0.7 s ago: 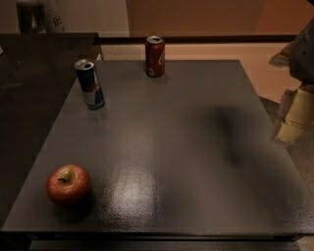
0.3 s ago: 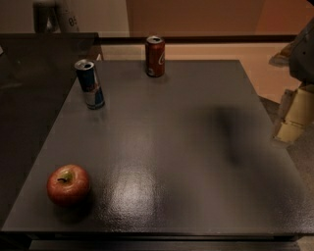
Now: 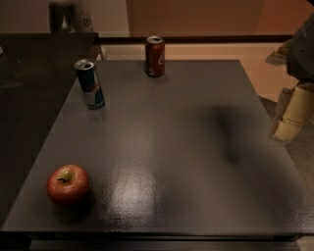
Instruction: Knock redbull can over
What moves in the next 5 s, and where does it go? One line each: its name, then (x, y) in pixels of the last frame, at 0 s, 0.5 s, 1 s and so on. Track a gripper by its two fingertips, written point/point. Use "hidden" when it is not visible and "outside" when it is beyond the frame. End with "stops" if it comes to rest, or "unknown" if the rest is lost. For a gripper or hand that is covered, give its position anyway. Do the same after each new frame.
robot gripper with tan fingers: (275, 142)/(269, 60) (247, 138)/(243, 59) (216, 129)/(217, 61) (185, 119)/(191, 64) (153, 109)/(165, 67) (130, 103)/(143, 68) (107, 97)/(121, 69) (88, 94)/(102, 69) (77, 95)/(91, 69) (71, 96)/(86, 70) (71, 96)/(84, 72)

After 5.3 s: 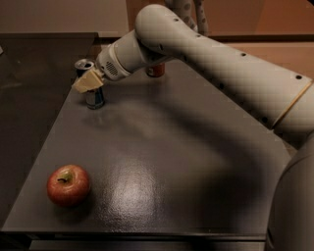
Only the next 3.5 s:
blue and silver Red Bull can: (90, 84) (97, 82) (109, 82) (125, 84) (140, 86) (147, 91) (149, 97) (149, 101)
robot gripper with tan fingers: (75, 88)/(81, 78) (83, 83)/(88, 75) (97, 85)/(101, 77) (113, 91)/(118, 82) (130, 97)/(134, 86) (139, 104)/(142, 93) (143, 112)/(145, 100) (144, 117)/(146, 104)

